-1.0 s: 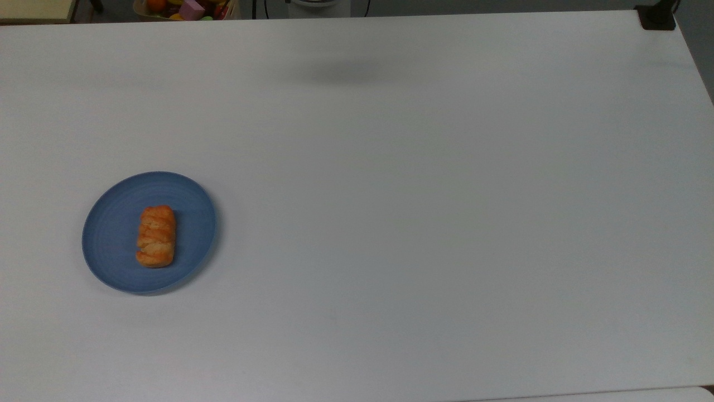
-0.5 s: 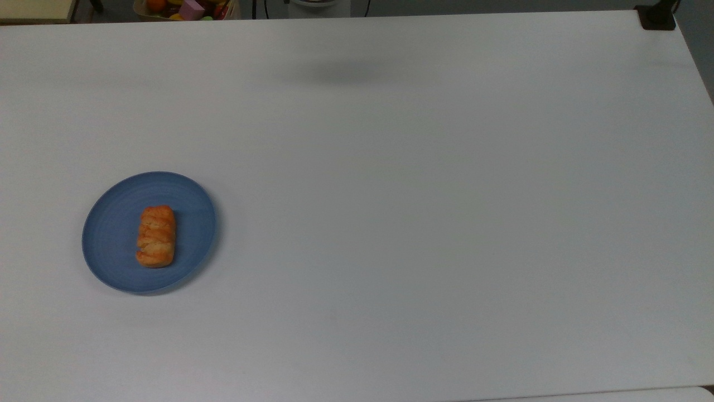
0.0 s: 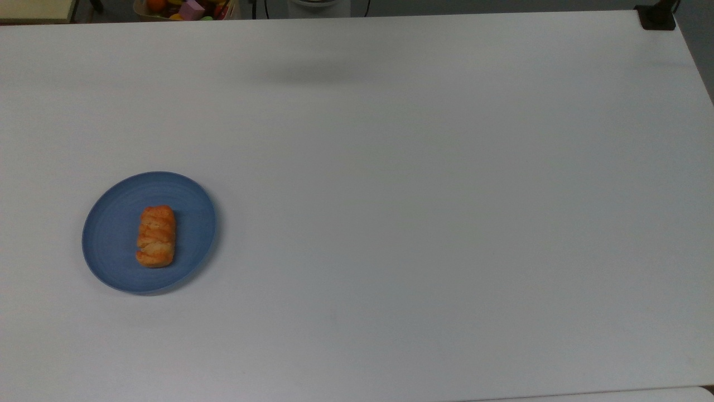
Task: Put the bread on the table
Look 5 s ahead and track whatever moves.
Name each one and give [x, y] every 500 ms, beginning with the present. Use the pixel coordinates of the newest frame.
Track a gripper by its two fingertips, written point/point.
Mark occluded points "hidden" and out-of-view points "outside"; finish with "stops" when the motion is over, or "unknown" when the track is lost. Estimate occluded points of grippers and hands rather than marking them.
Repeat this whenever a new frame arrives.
golden bread pastry: [156, 237] [156, 237] [156, 237] [156, 237] [156, 237] [156, 237] [150, 236] [142, 207] [191, 184] [320, 170] [440, 144]
gripper: outside/[246, 2] [96, 69]/[156, 75] [84, 159]/[140, 168] [121, 217]/[172, 227] [133, 235]/[179, 246] [138, 239]/[173, 248] [138, 243]/[159, 249] [126, 219]/[148, 224] [168, 183]/[192, 186] [310, 178]/[334, 179] [435, 152]/[457, 152]

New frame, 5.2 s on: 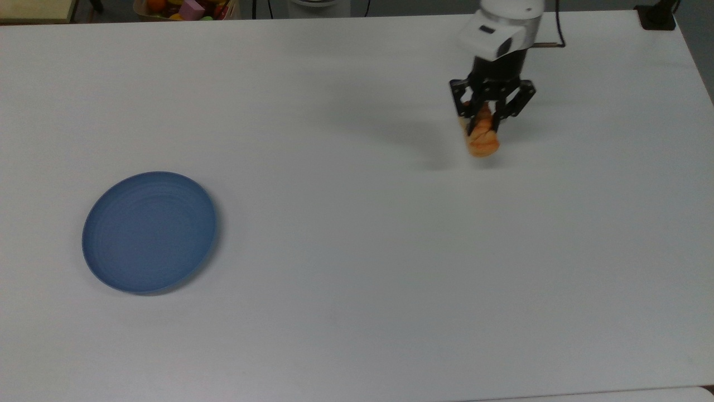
golden bread pastry: [479, 128] [525, 97] [543, 96] [554, 95] stops
gripper: [469, 136]/[490, 136] [520, 102]/[540, 102] [537, 99]/[557, 99] [548, 99]/[574, 100] [549, 89]/[594, 91] [535, 104]/[584, 108] [459, 124]/[513, 128] [329, 51]/[388, 54] [225, 12]/[285, 15] [219, 14]/[279, 18] [222, 20]/[282, 23]

